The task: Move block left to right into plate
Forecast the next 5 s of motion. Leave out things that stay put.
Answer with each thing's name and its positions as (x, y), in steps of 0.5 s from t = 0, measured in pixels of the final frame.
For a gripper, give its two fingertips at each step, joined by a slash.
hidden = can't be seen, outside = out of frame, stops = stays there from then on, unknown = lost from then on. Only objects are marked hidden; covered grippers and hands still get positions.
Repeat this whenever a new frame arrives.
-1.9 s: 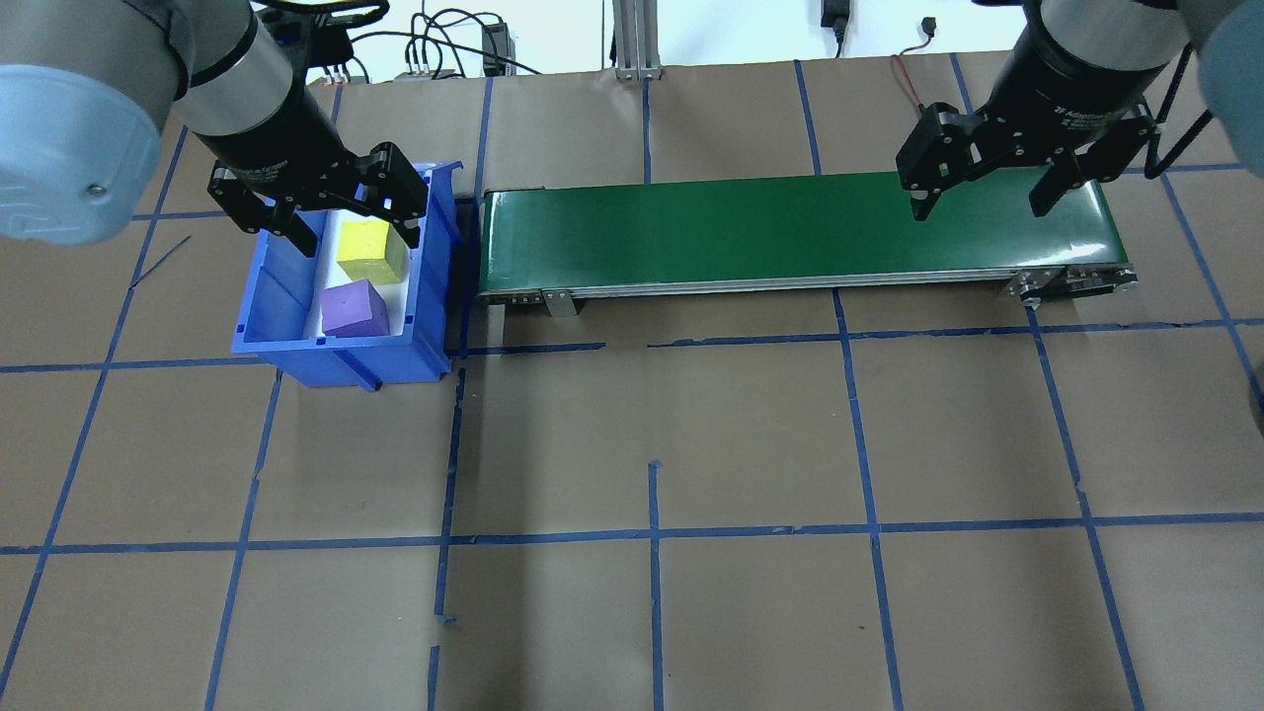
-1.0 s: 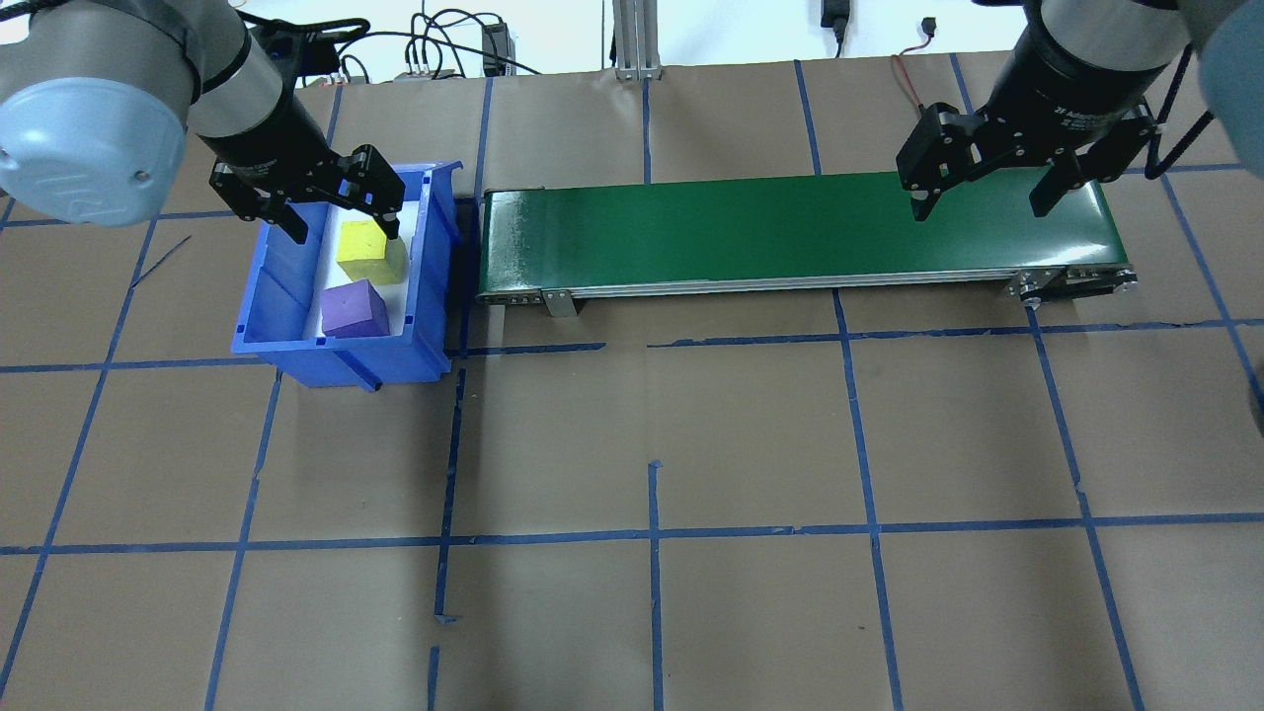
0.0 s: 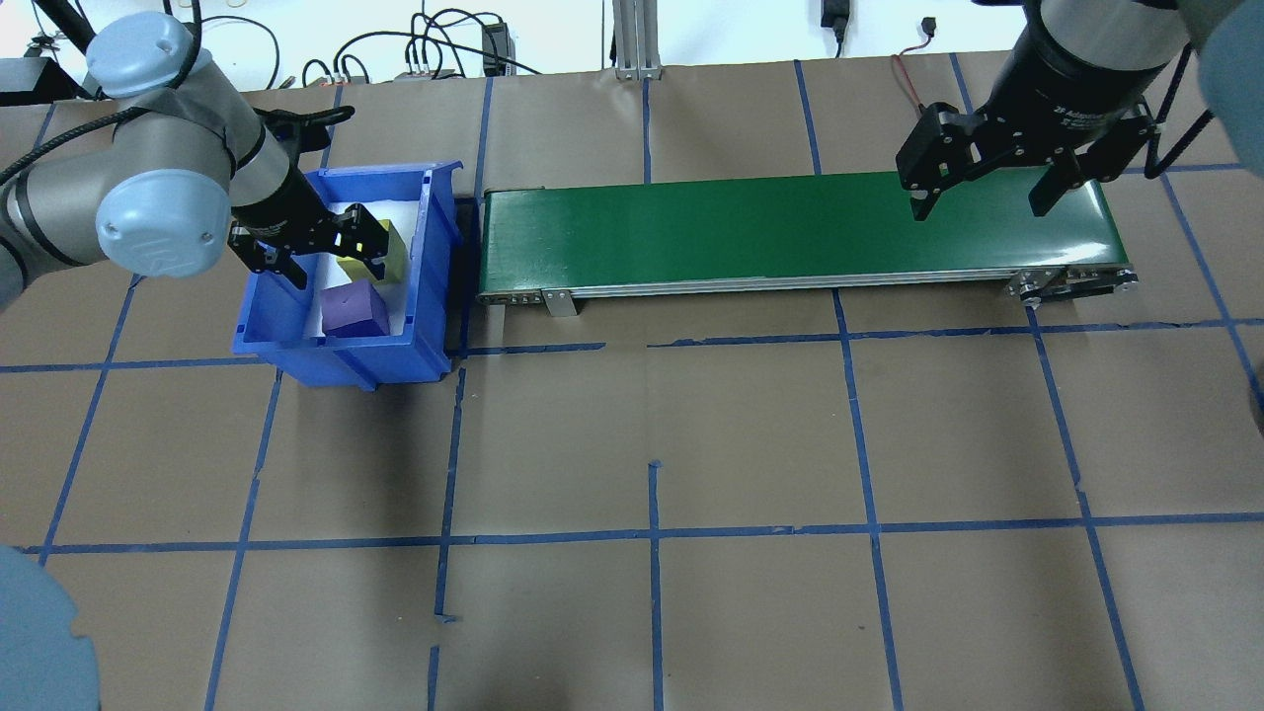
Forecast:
purple block: (354, 310) (355, 310) (363, 310) (357, 307) (365, 308) (365, 308) (365, 308) (361, 300) (324, 219) (419, 186) (506, 207)
robot's left gripper: (306, 283)/(379, 274) (324, 304)/(393, 295) (351, 314)/(392, 309) (326, 298)/(394, 289) (321, 290)/(391, 281) (325, 294)/(394, 285) (348, 313)/(392, 306) (362, 315)/(376, 313) (322, 230)/(339, 227) (419, 190)/(437, 186) (489, 219)/(539, 206)

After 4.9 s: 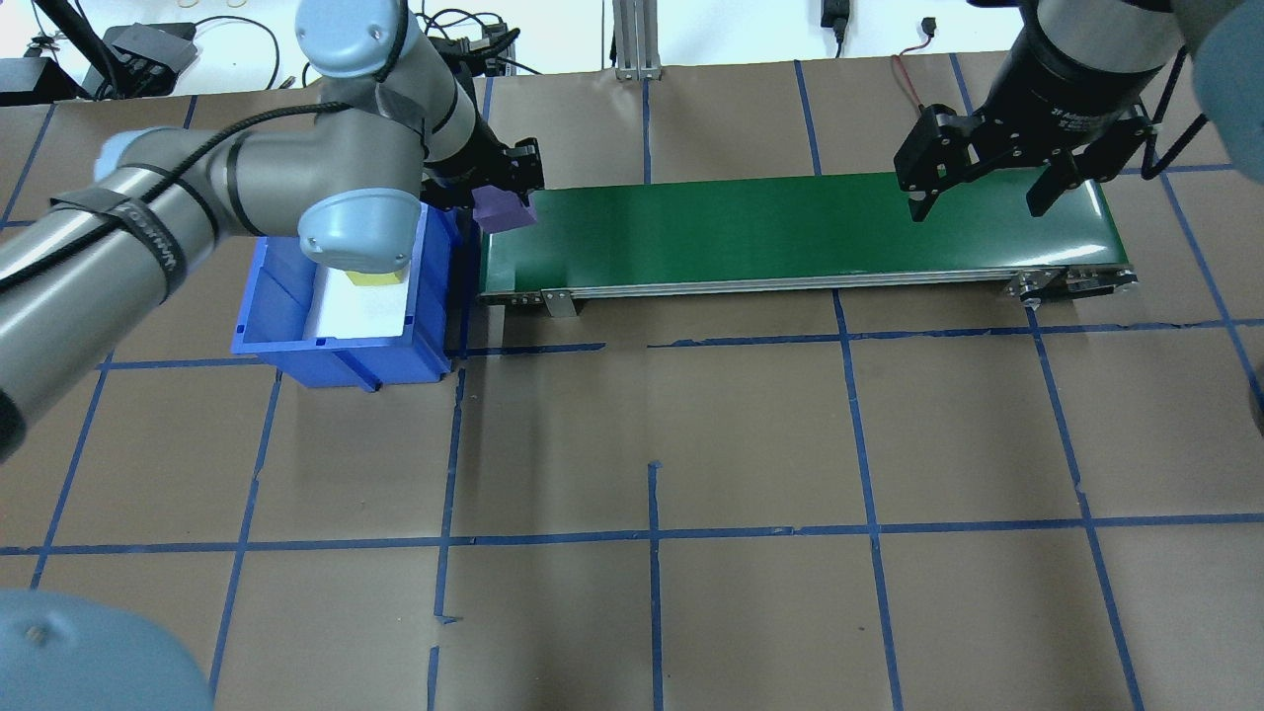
purple block: (502, 203) (522, 221) (551, 221) (575, 220) (602, 218) (630, 217) (659, 216) (685, 214) (710, 213) (737, 212) (765, 210)
yellow block: (371, 251) (371, 251) (371, 251) (371, 251) (371, 251) (371, 251) (371, 253) (349, 223) (333, 163) (396, 149) (484, 191)
robot's left gripper: (491, 209)/(519, 202) (485, 226)/(553, 209) (460, 196)/(534, 177) (366, 159)/(441, 141) (314, 182)/(386, 168) (320, 218)/(389, 211) (354, 254)/(396, 250) (359, 247)/(381, 246) (325, 162)/(350, 162) (398, 149)/(424, 145) (488, 199)/(513, 194)
robot's right gripper: (917, 212)/(1027, 208) (918, 211)/(1029, 208) (918, 211)/(1029, 208) (921, 212)/(1031, 208) (942, 212)/(1052, 210) (945, 212)/(1055, 210) (945, 212)/(1056, 210) (946, 213)/(1056, 211) (950, 205)/(1061, 204) (991, 171)/(1094, 178) (967, 154)/(1048, 162)

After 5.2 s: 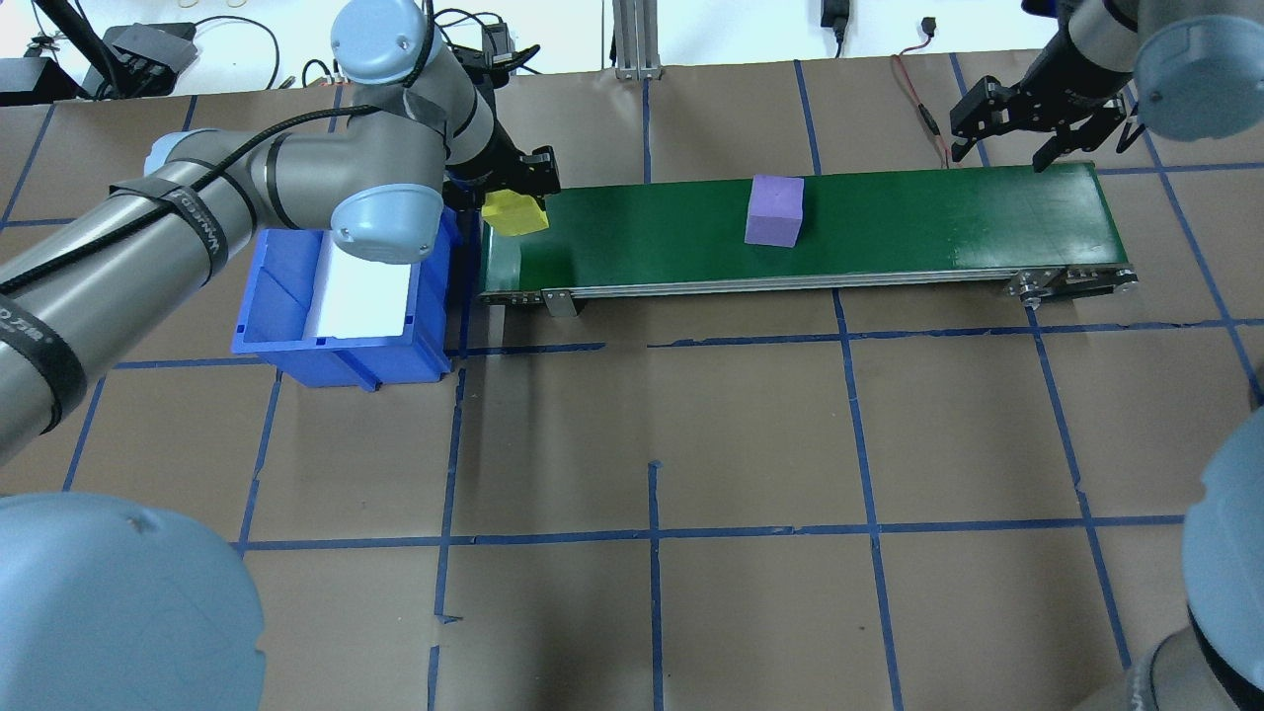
purple block: (774, 209) (802, 209) (829, 207) (857, 207) (886, 205) (916, 205) (945, 204) (980, 207) (1018, 207) (1036, 203) (1081, 203)
yellow block: (513, 207) (546, 221) (571, 217) (598, 217) (625, 215) (655, 213) (682, 213) (708, 211) (733, 211) (760, 209) (786, 207)
robot's left gripper: (505, 214)/(540, 207) (516, 228)/(583, 214) (500, 184)/(572, 171) (399, 185)/(486, 167) (331, 208)/(427, 185) (315, 224)/(414, 201) (282, 238)/(386, 218) (280, 250)/(383, 232) stops
robot's right gripper: (955, 154)/(1032, 165) (918, 134)/(985, 150) (901, 144)/(964, 163) (897, 151)/(959, 170) (891, 162)/(953, 181) (890, 169)/(952, 187) (905, 188)/(969, 200) (953, 209)/(1024, 216) (990, 212)/(1061, 220) (1007, 209)/(1043, 213) (1042, 198)/(1066, 199)

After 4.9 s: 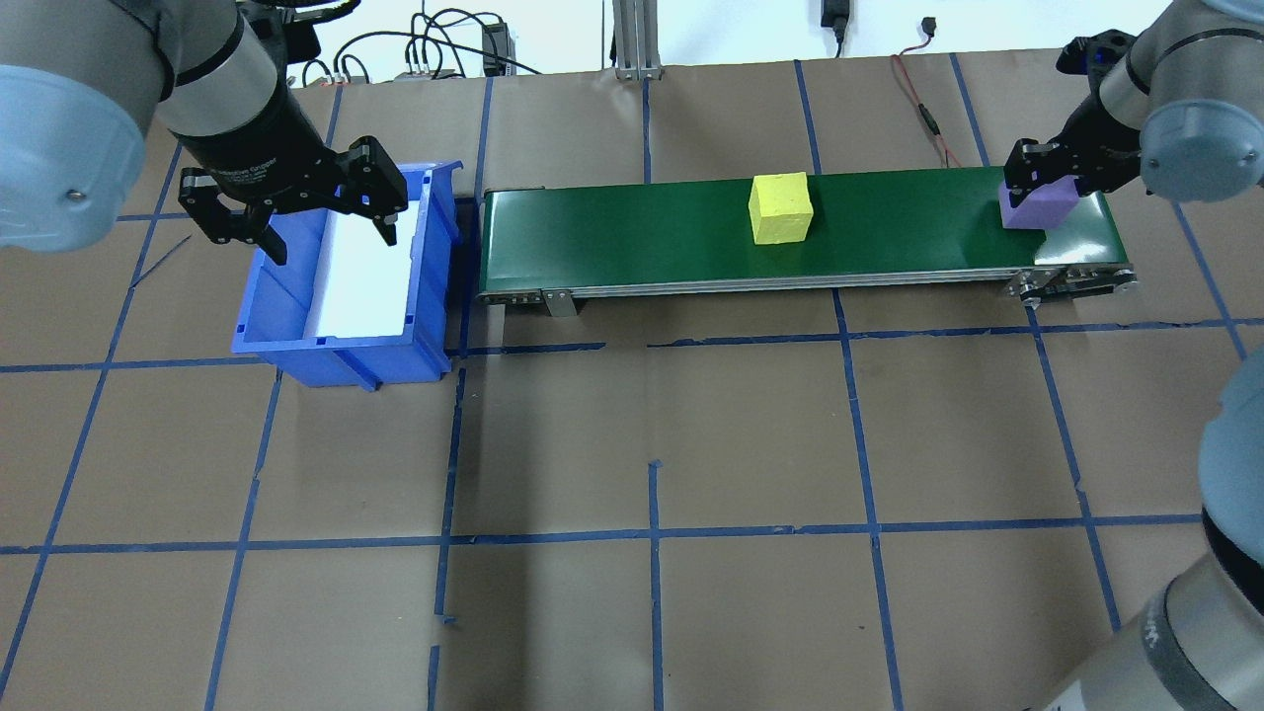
purple block: (1039, 198) (1221, 222) hidden hidden hidden hidden hidden hidden hidden hidden hidden
yellow block: (780, 207) (806, 207) (833, 206) (859, 204) (885, 203) (912, 202) (938, 201) (963, 200) (991, 200) (1053, 202) (1178, 279)
robot's right gripper: (1024, 203)/(1047, 205) (1214, 215)/(1242, 214) outside outside outside (1195, 192)/outside (1030, 155)/(1102, 163) (967, 168)/(1032, 176) (959, 191)/(998, 198) (1030, 206)/(1038, 207) (1186, 277)/(1197, 279)

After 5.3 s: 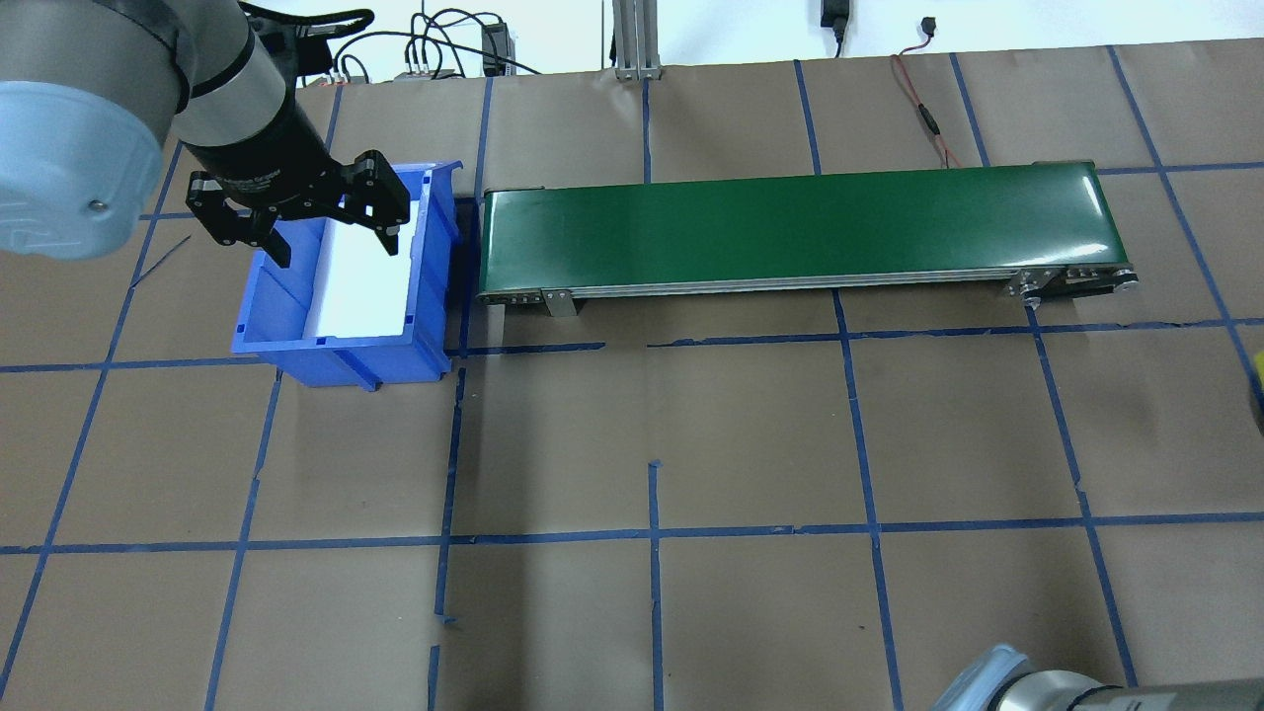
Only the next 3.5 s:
robot's right gripper: outside outside outside outside (1153, 207)/(1254, 229) (896, 209)/(1000, 217) (880, 218)/(989, 218) (884, 206)/(993, 209)

